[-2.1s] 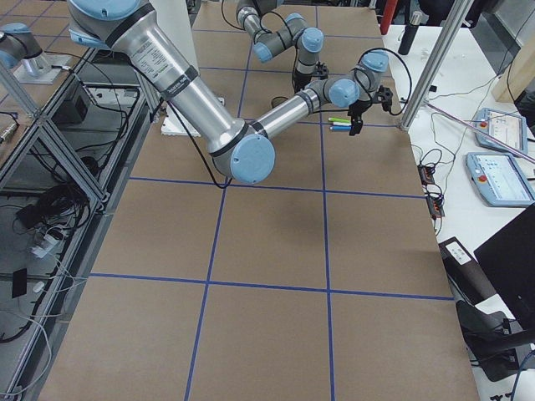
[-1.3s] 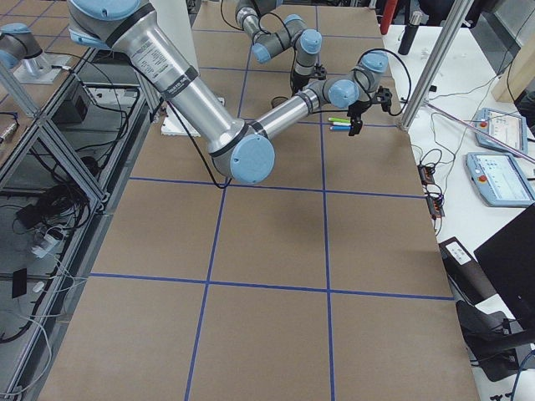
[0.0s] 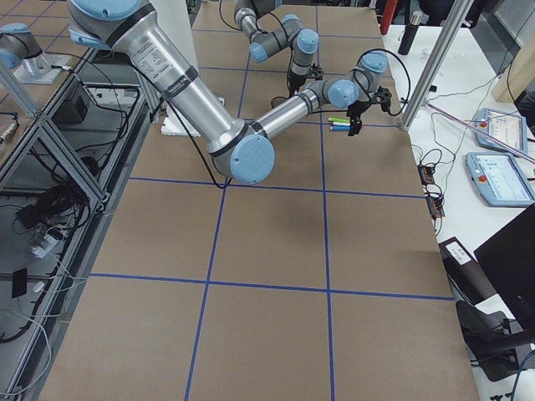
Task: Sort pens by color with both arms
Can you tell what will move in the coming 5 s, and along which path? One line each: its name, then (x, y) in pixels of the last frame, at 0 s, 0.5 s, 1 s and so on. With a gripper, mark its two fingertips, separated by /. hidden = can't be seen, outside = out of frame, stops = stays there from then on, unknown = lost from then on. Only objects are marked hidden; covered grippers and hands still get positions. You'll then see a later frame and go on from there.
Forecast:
robot's left gripper: (289, 100)/(289, 103) (287, 88)/(287, 91) (298, 70)/(298, 72) (321, 63)/(322, 64) (350, 63)/(351, 65) (371, 71)/(372, 71) (365, 86)/(365, 86) (353, 96)/(354, 97) (351, 95)/(353, 97) (349, 94)/(352, 98) (349, 92)/(350, 98)

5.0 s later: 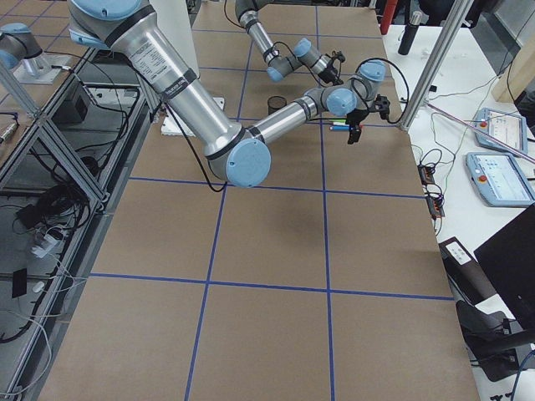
robot's left gripper: (349, 92)/(350, 99) (343, 79)/(343, 89) (335, 54)/(331, 65) (338, 22)/(332, 33) outside/(329, 8) outside outside stops
robot's right gripper: (347, 125)/(350, 143) (348, 124)/(350, 142) (347, 130)/(349, 149) (345, 161)/(351, 181) (336, 213)/(345, 237) (311, 252)/(317, 281) (302, 263)/(306, 294) stops

